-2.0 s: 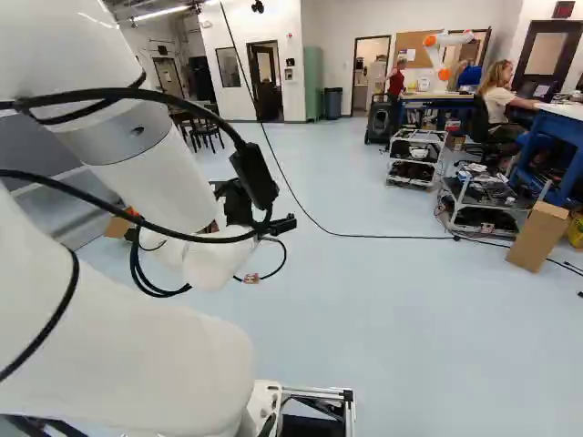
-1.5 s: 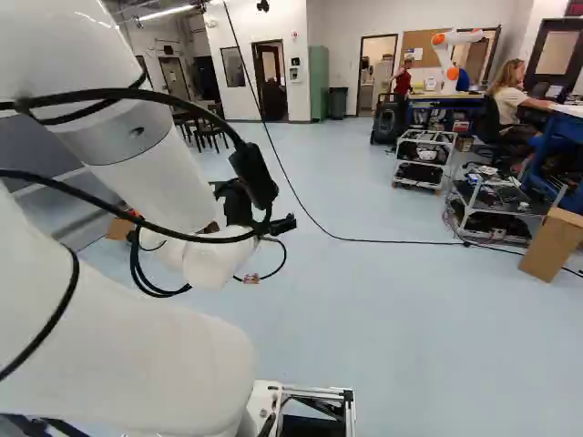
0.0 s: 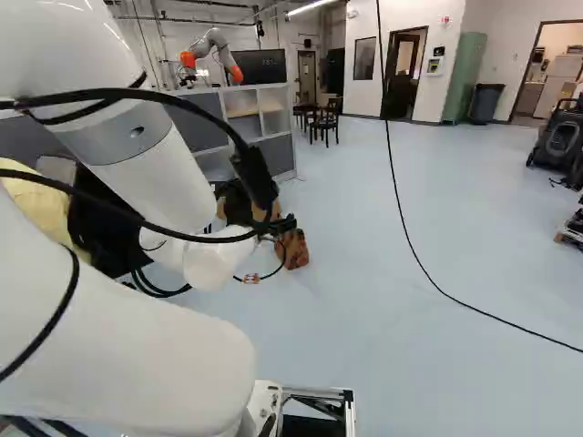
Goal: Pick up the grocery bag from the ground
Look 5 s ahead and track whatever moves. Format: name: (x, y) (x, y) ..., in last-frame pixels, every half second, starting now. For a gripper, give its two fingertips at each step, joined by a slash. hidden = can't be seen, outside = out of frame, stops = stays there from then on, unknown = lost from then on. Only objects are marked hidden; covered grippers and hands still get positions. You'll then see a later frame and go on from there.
brown paper grocery bag: (291, 246) (293, 258) (293, 272) (293, 288) (293, 297) stops
robot's right gripper: (250, 217)/(290, 218) (250, 217)/(290, 218) (250, 217)/(290, 218) (250, 217)/(290, 218) (251, 213)/(290, 214) (254, 210)/(291, 210) (258, 216)/(292, 216) (261, 223)/(293, 222) (264, 230)/(294, 230) (265, 239)/(294, 239) (268, 246)/(295, 245)

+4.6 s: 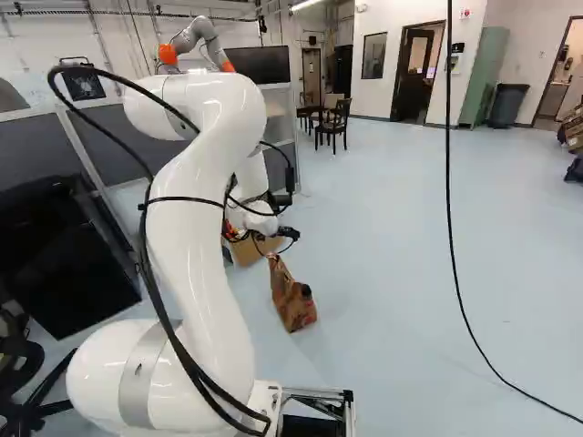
robot's right gripper: (266, 241)/(294, 241) (268, 247)/(296, 247) (271, 252)/(298, 252) (272, 263)/(298, 263) (273, 272)/(298, 264) (275, 281)/(296, 266) (276, 286)/(296, 270) (277, 291)/(296, 275) (278, 294)/(297, 279) (286, 290)/(290, 287) (288, 285)/(288, 284)

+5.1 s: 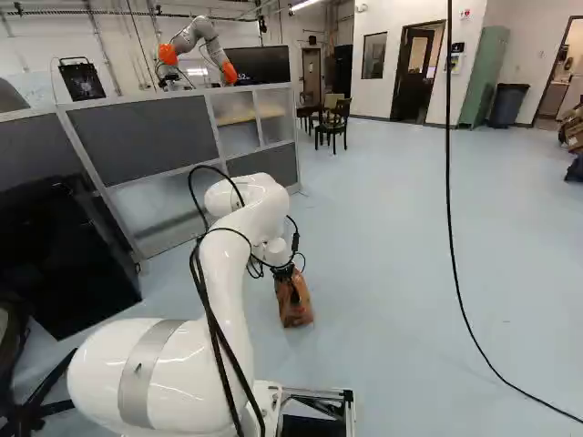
brown paper grocery bag: (293, 297) (294, 296) (294, 294) (293, 291) (293, 289) (292, 288) (291, 287) (289, 286) (288, 286) (286, 286) (284, 283)
robot's right gripper: (288, 284)/(288, 284) (289, 281)/(290, 281) (289, 278)/(289, 278) (288, 275)/(288, 275) (286, 273)/(287, 272) (285, 270)/(286, 270) (283, 269)/(284, 268) (282, 268)/(282, 267) (280, 266)/(281, 266) (277, 265)/(278, 264) (275, 263)/(276, 263)

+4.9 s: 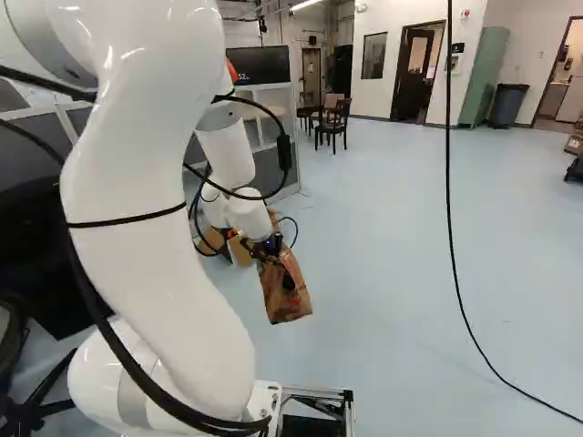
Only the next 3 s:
brown paper grocery bag: (284, 284) (282, 280) (281, 269) (279, 259) (276, 243) (273, 234) (271, 226)
robot's right gripper: (275, 264)/(276, 263) (274, 261)/(275, 260) (274, 257)/(275, 257) (274, 249)/(275, 249) (274, 237)/(275, 237) (273, 226)/(274, 226) (272, 219)/(273, 219)

